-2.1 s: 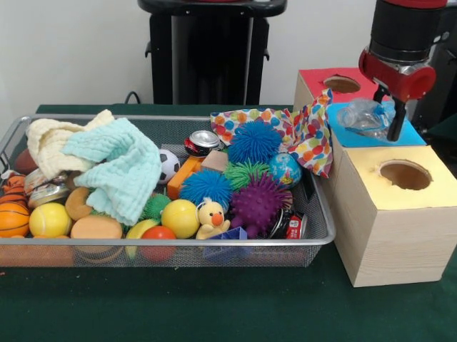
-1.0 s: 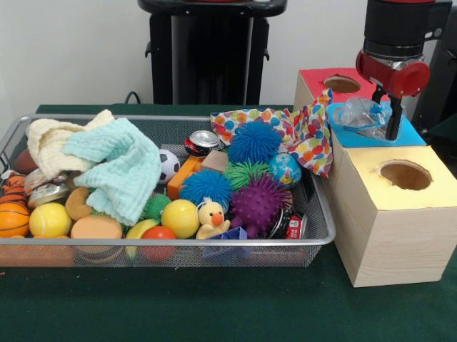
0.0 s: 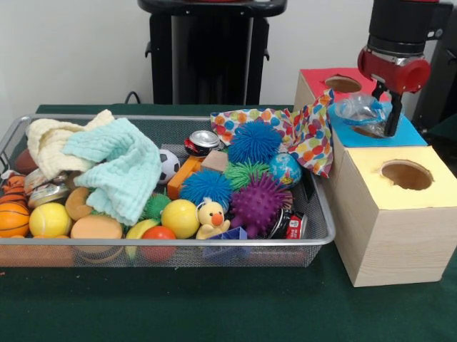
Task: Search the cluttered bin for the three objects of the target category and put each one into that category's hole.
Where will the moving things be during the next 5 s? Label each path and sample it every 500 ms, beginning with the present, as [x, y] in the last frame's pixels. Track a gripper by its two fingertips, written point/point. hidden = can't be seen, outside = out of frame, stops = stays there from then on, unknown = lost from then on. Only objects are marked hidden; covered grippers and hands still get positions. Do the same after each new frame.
crushed clear plastic bottle: [364, 114] [363, 113] [359, 118] [363, 128] [363, 128] [363, 128] [363, 128] [363, 128] [363, 127] stops
robot gripper: [368, 115]/[388, 135] [366, 114]/[384, 135] [360, 123]/[376, 145] [361, 141]/[376, 161] [364, 138]/[379, 160] [365, 138]/[381, 160] [365, 138]/[381, 160] [365, 138]/[381, 160] [363, 137]/[379, 159] [361, 136]/[378, 158] [360, 134]/[377, 156]

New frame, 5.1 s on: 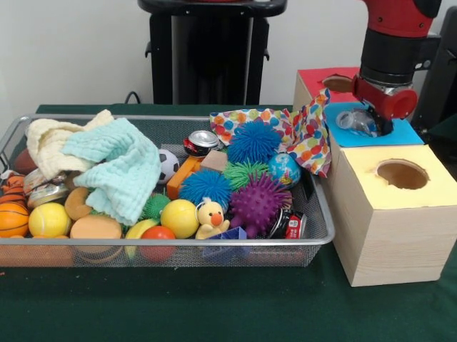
crushed clear plastic bottle: [361, 125] [351, 110] [351, 110] [358, 119] [366, 127] [366, 130] [366, 130] [366, 130] [367, 130] [370, 131] [373, 131]
wooden sorting box with three holes: [376, 177] [374, 165] [374, 165] [376, 172] [378, 178] [378, 179] [378, 179] [378, 179] [378, 179] [380, 179] [382, 180]
robot gripper: [360, 134]/[376, 156] [359, 117]/[372, 140] [358, 117]/[371, 140] [360, 125]/[376, 148] [363, 137]/[381, 158] [362, 143]/[381, 163] [363, 142]/[382, 163] [364, 141]/[383, 162] [369, 141]/[387, 161] [379, 142]/[396, 160] [388, 143]/[403, 160]

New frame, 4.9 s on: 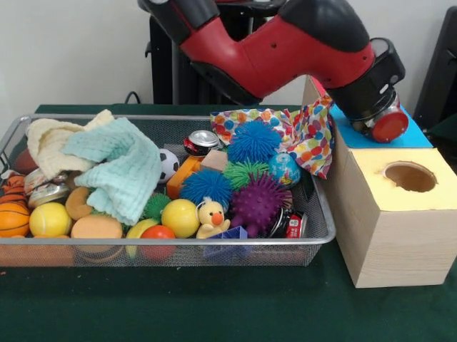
crushed clear plastic bottle: [372, 131] [376, 132] [375, 132] [374, 132] [374, 132] [374, 132] [374, 132] [374, 131] [374, 128] [369, 124] [361, 124]
wooden sorting box with three holes: [382, 180] [384, 180] [384, 180] [384, 180] [384, 180] [384, 179] [384, 179] [384, 178] [385, 175] [379, 171] [374, 171]
robot gripper: [389, 143]/[404, 160] [385, 143]/[401, 163] [377, 146]/[393, 166] [374, 146]/[390, 166] [372, 144]/[389, 165] [372, 144]/[388, 165] [372, 144]/[388, 165] [372, 143]/[388, 164] [371, 138]/[387, 160] [364, 129]/[380, 153] [356, 128]/[372, 152]

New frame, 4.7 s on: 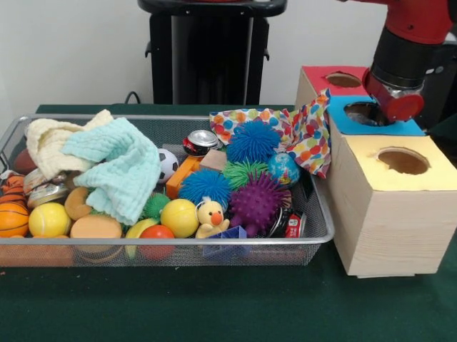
crushed clear plastic bottle: [367, 123] [358, 126] [358, 129] [358, 129] [357, 127] [356, 126] [356, 125] hidden hidden hidden hidden
robot gripper: [361, 125]/[378, 150] [354, 129]/[369, 153] [355, 128]/[370, 152] [356, 127]/[371, 150] [356, 125]/[372, 148] [356, 123]/[372, 146] [356, 121]/[372, 145] [357, 122]/[374, 143] [357, 120]/[374, 140] [350, 106]/[367, 126] [335, 76]/[349, 95]

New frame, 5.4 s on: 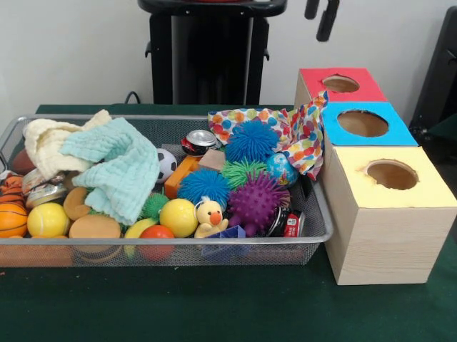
robot gripper: [309, 19]/[322, 41] [227, 20]/[247, 38] [131, 66]/[155, 81] [109, 101]/[139, 115] [125, 135]/[158, 149] [138, 169]/[171, 182] [86, 145]/[121, 157] [42, 125]/[77, 135] [51, 139]/[87, 148] [102, 151]/[139, 158] [123, 145]/[156, 152]

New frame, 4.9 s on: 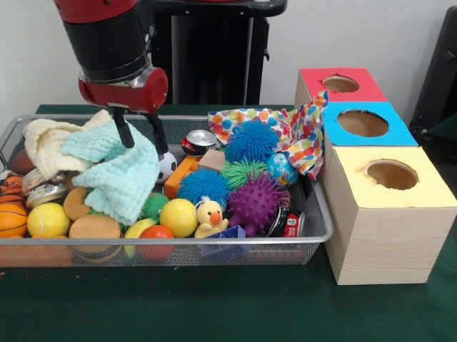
mint green cloth: [116, 168] [116, 168] [116, 168] [116, 168] [118, 169] [119, 172] [110, 169] [102, 167] [101, 167] [105, 168] [111, 171]
cream cloth: [64, 143] [64, 143] [64, 143] [64, 143] [64, 144] [63, 146] [52, 147] [45, 151] stops
robot gripper: [129, 147]/[163, 154] [98, 138]/[128, 145] [74, 117]/[100, 128] [90, 113]/[114, 123] [119, 135]/[144, 143] [117, 147]/[141, 155] [88, 141]/[109, 146] [59, 146]/[67, 148] [56, 153]/[64, 155] [78, 152]/[86, 155] [84, 153]/[105, 159]

